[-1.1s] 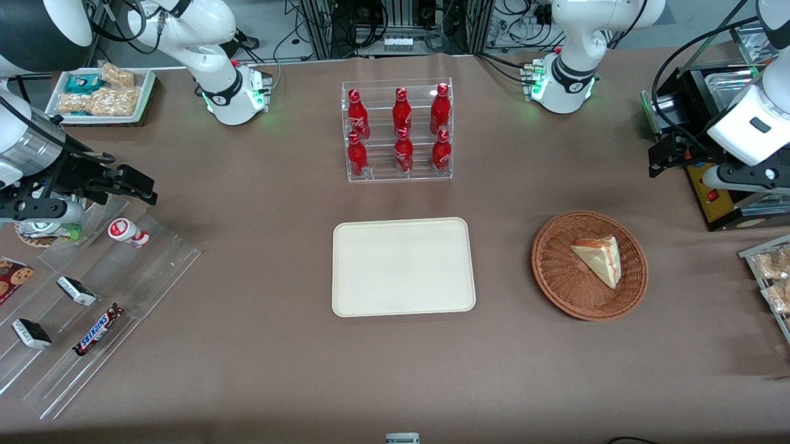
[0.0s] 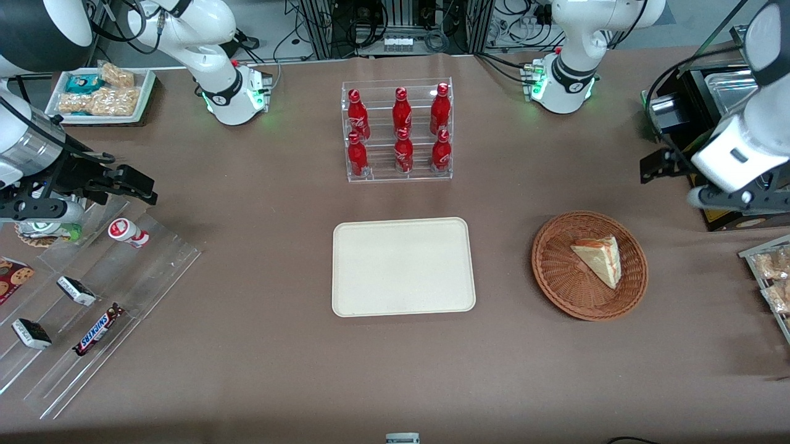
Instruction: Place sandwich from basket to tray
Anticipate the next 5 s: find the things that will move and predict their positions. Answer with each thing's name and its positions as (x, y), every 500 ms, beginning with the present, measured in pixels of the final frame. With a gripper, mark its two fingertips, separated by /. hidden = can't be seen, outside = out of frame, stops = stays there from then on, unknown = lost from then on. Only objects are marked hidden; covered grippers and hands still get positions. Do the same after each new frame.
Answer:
triangular sandwich: (599, 259) (599, 259) (599, 259) (599, 259) (597, 258) (573, 255) (496, 261) (422, 264) (403, 270) stops
gripper: (643, 179)/(693, 183) (619, 224)/(661, 225) (606, 245)/(640, 237) (604, 262)/(625, 239) (598, 262)/(608, 248) (581, 253)/(586, 248) (494, 255)/(500, 253) (419, 254)/(425, 253) (402, 262)/(409, 261) (391, 256)/(423, 252) (457, 241)/(499, 231)

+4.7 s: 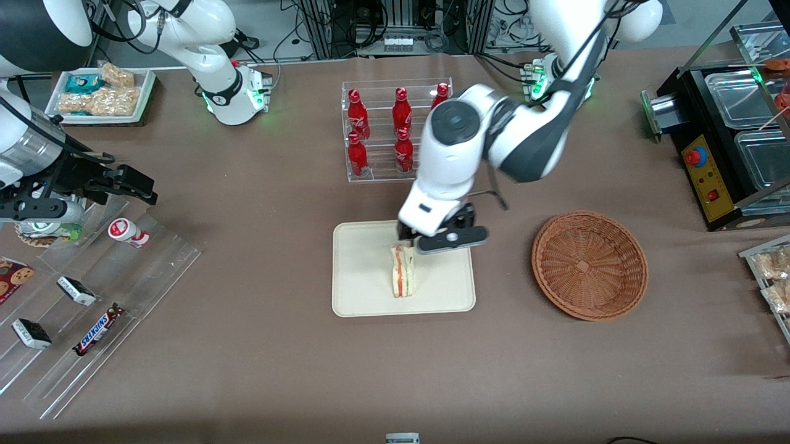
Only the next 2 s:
gripper: (412, 244)/(452, 237) (495, 248)/(536, 238) (584, 230)/(628, 222) (643, 184)/(692, 183) (662, 173)/(714, 175)

